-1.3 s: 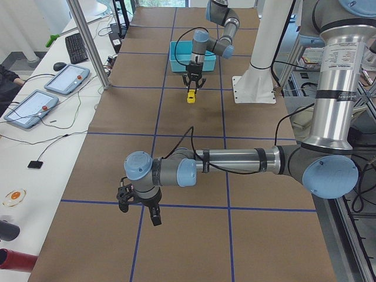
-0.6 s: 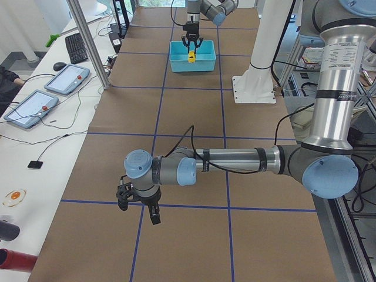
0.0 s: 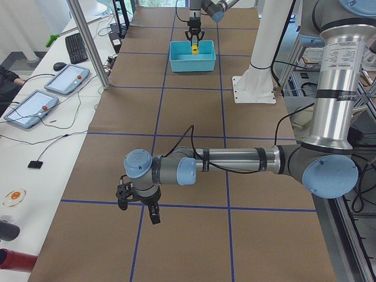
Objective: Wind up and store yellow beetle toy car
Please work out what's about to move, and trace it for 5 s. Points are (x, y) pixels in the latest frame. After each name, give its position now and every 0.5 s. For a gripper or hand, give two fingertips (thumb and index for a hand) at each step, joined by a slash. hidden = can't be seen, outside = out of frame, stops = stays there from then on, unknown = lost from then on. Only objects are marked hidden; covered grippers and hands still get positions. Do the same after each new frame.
yellow beetle toy car: (195, 49) (192, 55) stops
person's hand: (22, 81)/(24, 84) (22, 81)/(24, 84) (22, 81)/(24, 84) (22, 81)/(24, 84) outside outside outside outside (11, 86)/(17, 90) (16, 86)/(20, 90) (17, 85)/(21, 89)
robot's left gripper: (157, 220)/(154, 200) (157, 220)/(154, 199) (157, 220)/(154, 200) (157, 220)/(154, 199) (157, 219)/(154, 198) (156, 218)/(153, 197) (156, 218)/(153, 197) (155, 217)/(153, 196) (155, 216)/(153, 196) (156, 212)/(154, 191) (156, 211)/(154, 190)
robot's right gripper: (197, 48)/(192, 48) (195, 53)/(190, 53) (197, 56)/(189, 56) (196, 46)/(185, 46) (194, 27)/(185, 26) (191, 15)/(186, 12) (185, 12)/(185, 7) (183, 11)/(186, 5) (186, 10)/(190, 5) (197, 9)/(200, 4) (200, 9)/(200, 4)

